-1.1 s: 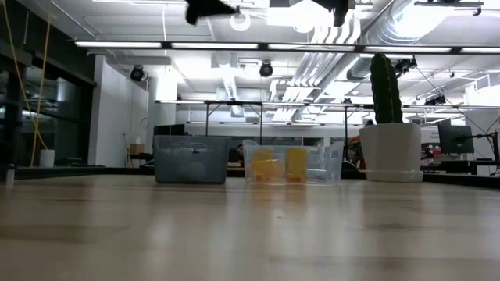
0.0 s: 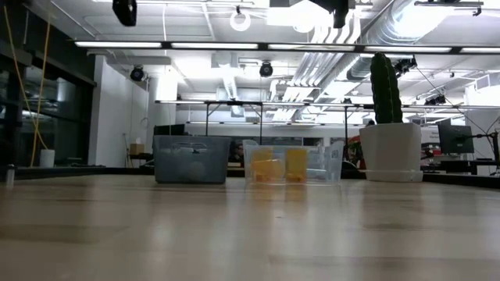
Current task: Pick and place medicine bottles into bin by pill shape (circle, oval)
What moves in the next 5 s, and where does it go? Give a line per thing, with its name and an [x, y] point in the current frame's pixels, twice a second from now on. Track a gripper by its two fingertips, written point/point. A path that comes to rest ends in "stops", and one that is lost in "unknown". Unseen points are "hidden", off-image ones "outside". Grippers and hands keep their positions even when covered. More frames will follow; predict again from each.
robot's left gripper: outside [126, 7]/[126, 7] [120, 33]/[120, 33] [120, 47]/[120, 46] [120, 47]/[120, 46] [120, 48]/[120, 47] [118, 53]/[118, 53] [114, 51]/[114, 50] stops
robot's right gripper: outside outside outside [330, 13]/[330, 13] [389, 22]/[389, 22] [397, 66]/[397, 66] stops

